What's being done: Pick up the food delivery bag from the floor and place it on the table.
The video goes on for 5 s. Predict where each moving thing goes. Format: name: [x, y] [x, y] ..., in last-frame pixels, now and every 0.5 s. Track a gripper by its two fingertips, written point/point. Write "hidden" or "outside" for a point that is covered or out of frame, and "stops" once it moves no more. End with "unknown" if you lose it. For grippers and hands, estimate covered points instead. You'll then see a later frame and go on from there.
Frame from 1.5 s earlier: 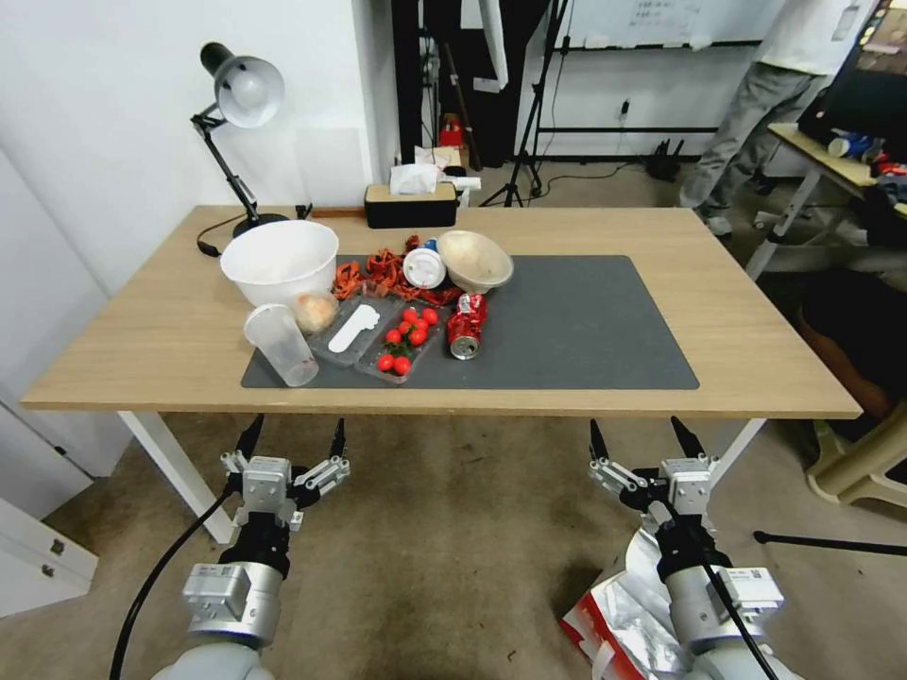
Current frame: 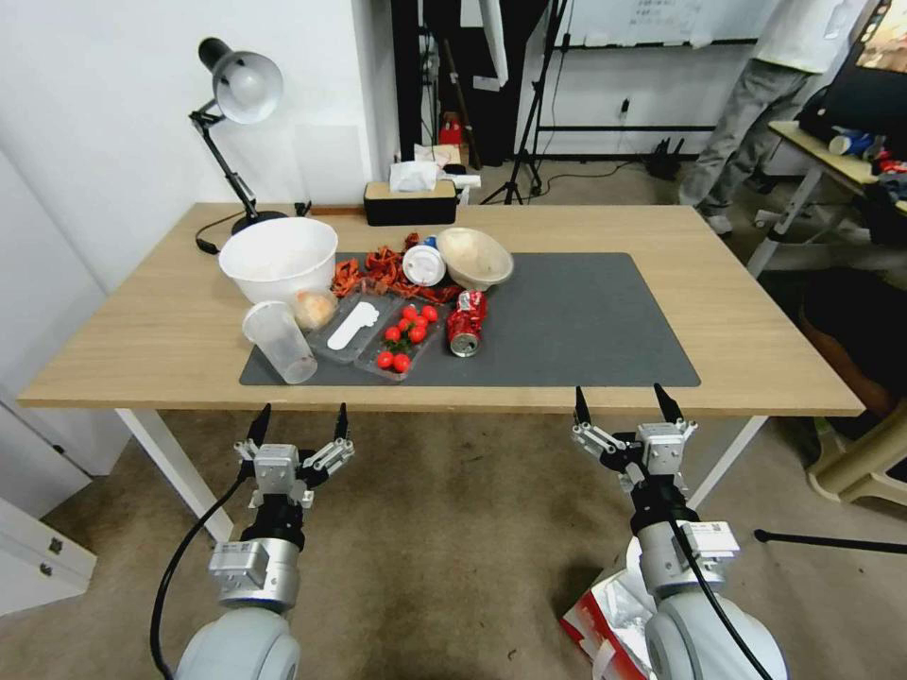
red and white delivery bag: [649, 623] [656, 625] [663, 627] [670, 629] [676, 627] [681, 625] [686, 622] [691, 617] [697, 613] [703, 609] [709, 606]
robot's left gripper: [273, 405]/[345, 404] [279, 408]/[351, 407] [278, 409]/[349, 409] [281, 410]/[352, 409] [281, 411]/[351, 410] [283, 412]/[353, 411] [284, 412]/[354, 411] [285, 415]/[355, 415] stops

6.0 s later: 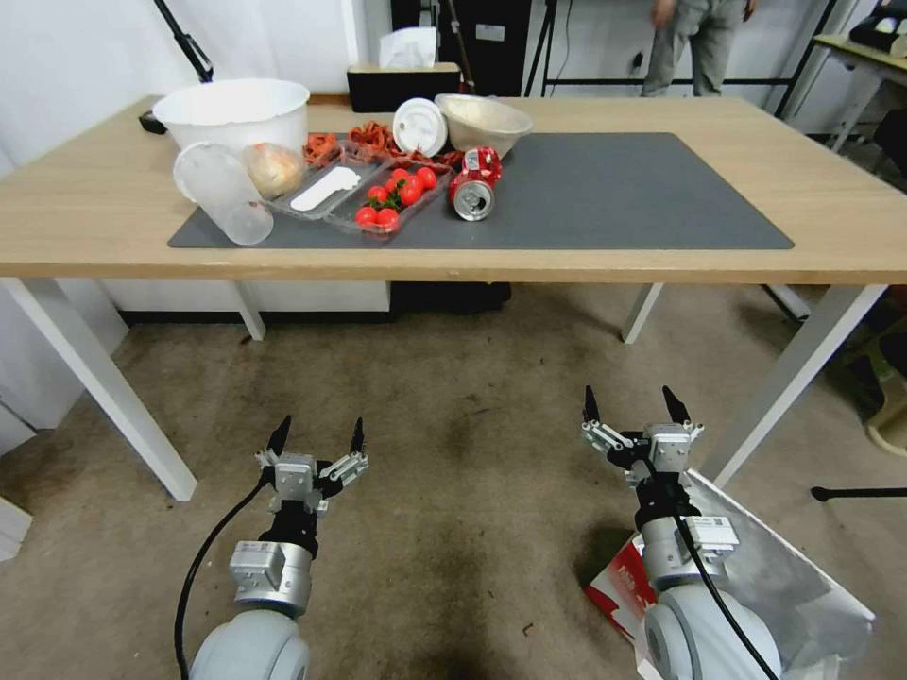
red and white delivery bag: [720, 599] [726, 596] [733, 592] [737, 589] [741, 586] stops
robot's left gripper: [293, 417]/[361, 419] [294, 417]/[363, 419] [293, 418]/[362, 421] [297, 421]/[366, 424] [297, 420]/[366, 422] [295, 417]/[364, 419] [290, 406]/[359, 406] [281, 410]/[348, 408] [268, 413]/[334, 408] stops
robot's right gripper: [664, 389]/[590, 388] [667, 389]/[591, 388] [666, 389]/[591, 388] [666, 386]/[591, 386] [666, 387]/[590, 386] [666, 387]/[590, 386] [675, 391]/[598, 394] [693, 402]/[620, 423] [728, 419]/[661, 444] [741, 446]/[679, 472] [805, 456]/[734, 481]

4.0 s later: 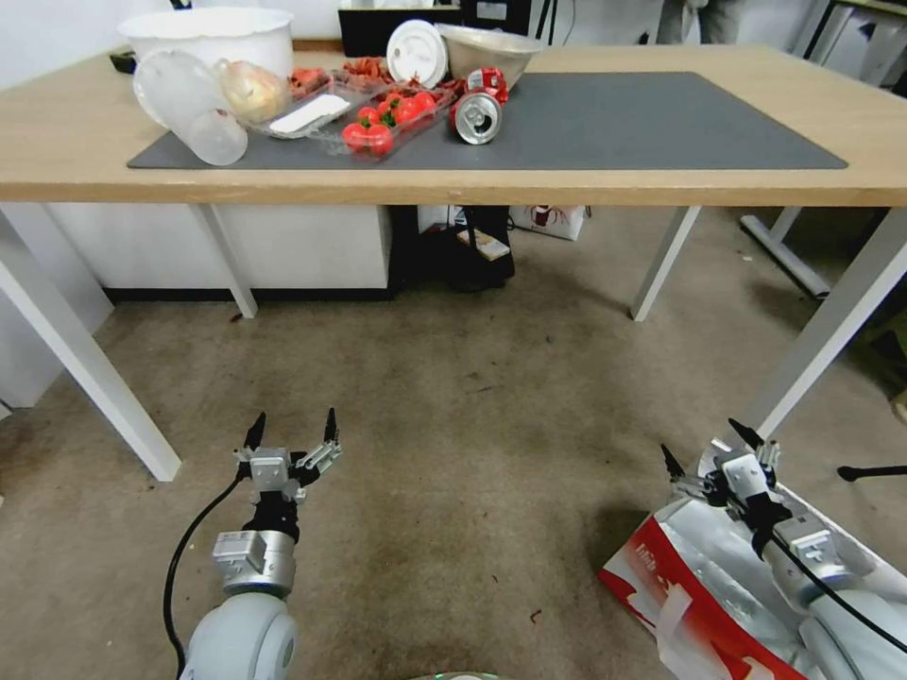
red and white delivery bag: [745, 584] [745, 584] [745, 584] [745, 584] [745, 584] [745, 582] [745, 579] [715, 564] [593, 507] [545, 494] [547, 511]
robot's left gripper: [268, 413]/[334, 408] [261, 413]/[327, 407] [262, 414]/[328, 407] [262, 414]/[327, 407] [265, 418]/[330, 411] [267, 417]/[332, 409] [268, 417]/[332, 409] [271, 421]/[335, 415] [263, 420]/[327, 416] [251, 413]/[316, 406] [245, 410]/[311, 402]
robot's right gripper: [728, 419]/[661, 444] [741, 446]/[679, 472] [805, 456]/[734, 481] [839, 478]/[769, 504] [827, 493]/[762, 518] [802, 504]/[769, 518] [784, 515]/[783, 515] [746, 487]/[746, 487] [642, 418]/[642, 418] [596, 381]/[596, 381] [586, 369]/[586, 369]

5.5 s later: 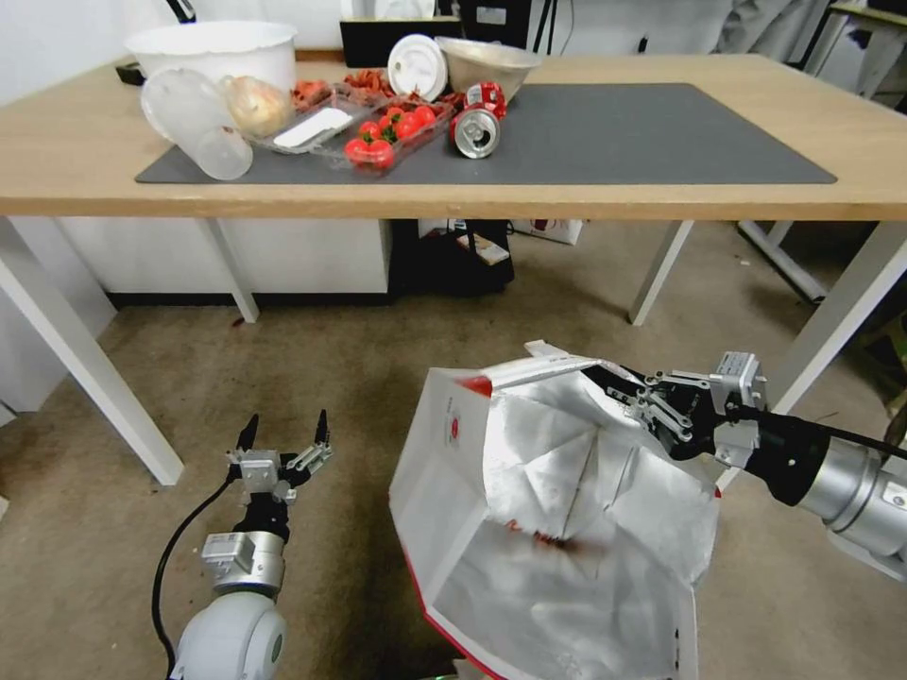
red and white delivery bag: [548, 527] [551, 530] [541, 527] [522, 521] stops
robot's right gripper: [587, 370]/[587, 370] [587, 373]/[586, 373] [579, 367]/[579, 367] [570, 358]/[570, 358] [568, 362]/[568, 362] stops

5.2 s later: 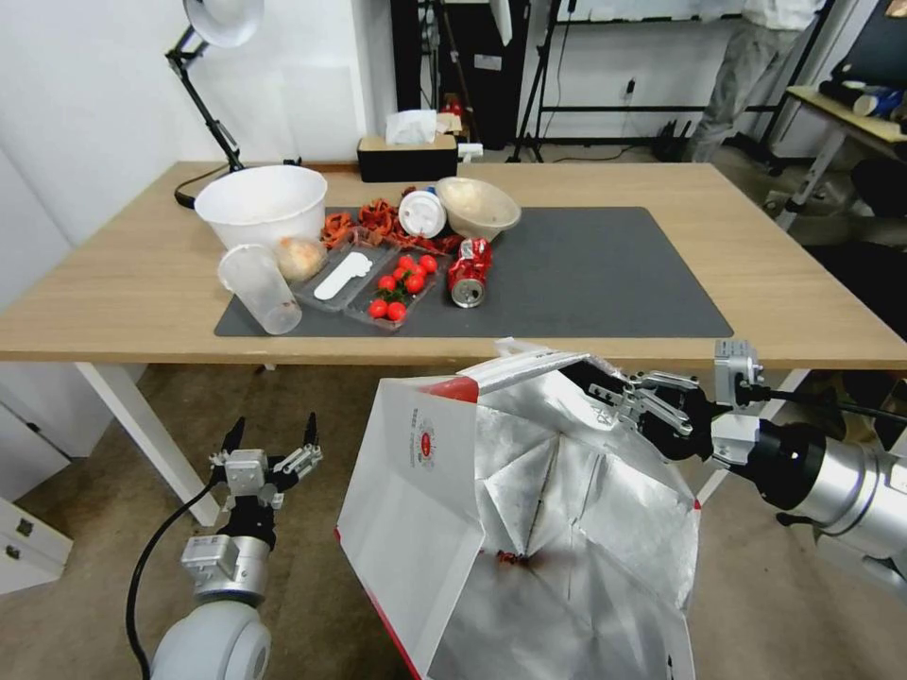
red and white delivery bag: [523, 524] [526, 524] [526, 524] [526, 526] [526, 527] [526, 528] [526, 529] [542, 479] [569, 393] [596, 308] [632, 284]
robot's left gripper: [246, 418]/[314, 413] [247, 419]/[315, 414] [246, 419]/[314, 414] [243, 421]/[311, 416] [245, 422]/[313, 417] [247, 420]/[315, 416] [253, 417]/[320, 414] [252, 416]/[319, 413] [254, 415]/[320, 412] [278, 409]/[343, 410] [286, 406]/[350, 408]
robot's right gripper: [565, 368]/[565, 368] [567, 367]/[566, 367] [567, 368]/[567, 368] [566, 371]/[566, 371] [565, 374]/[565, 374] [566, 374]/[566, 375] [566, 376]/[566, 376] [565, 376]/[565, 377] [571, 346]/[571, 346] [721, 191]/[721, 191] [771, 193]/[771, 193]

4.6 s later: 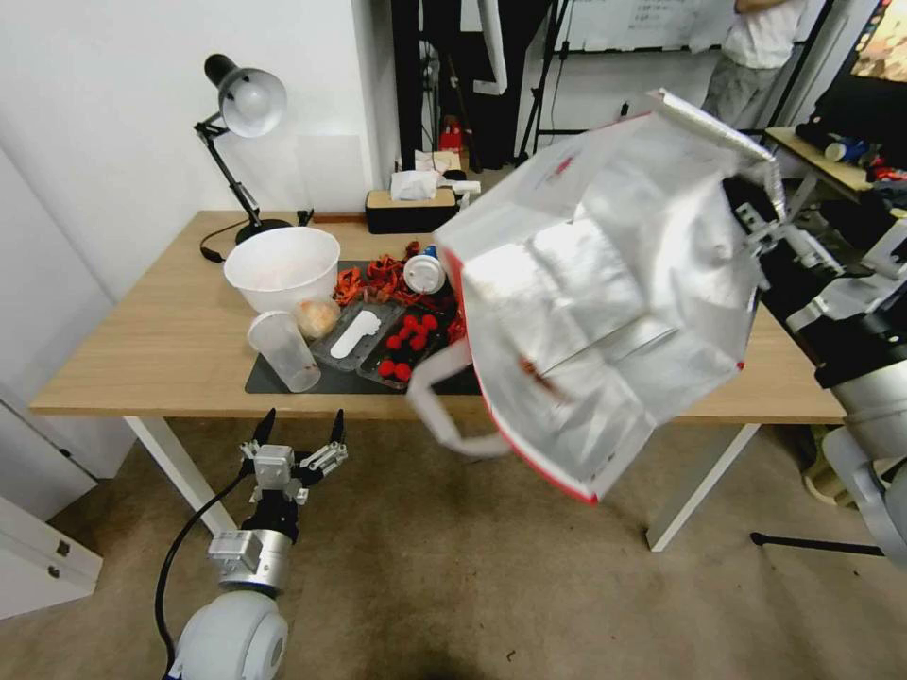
red and white delivery bag: [601, 290] [640, 282] [676, 273] [687, 279] [688, 288] [681, 278] [678, 250] [662, 239] [633, 240] [617, 239] [615, 238]
robot's left gripper: [277, 409]/[342, 410] [287, 406]/[351, 409] [289, 409]/[353, 413] [292, 412]/[356, 416] [302, 419]/[365, 426] [303, 422]/[366, 431] [310, 423]/[373, 432] [309, 424]/[372, 432] [310, 423]/[373, 432] [302, 420]/[366, 427] [288, 412]/[353, 416]
robot's right gripper: [739, 182]/[739, 182] [783, 194]/[783, 194] [782, 234]/[782, 234] [796, 250]/[796, 250] [785, 270]/[785, 270] [782, 260]/[782, 259] [782, 243]/[779, 241] [796, 231]/[769, 207] [843, 208]/[793, 172] [802, 244]/[729, 238] [728, 360]/[653, 362]

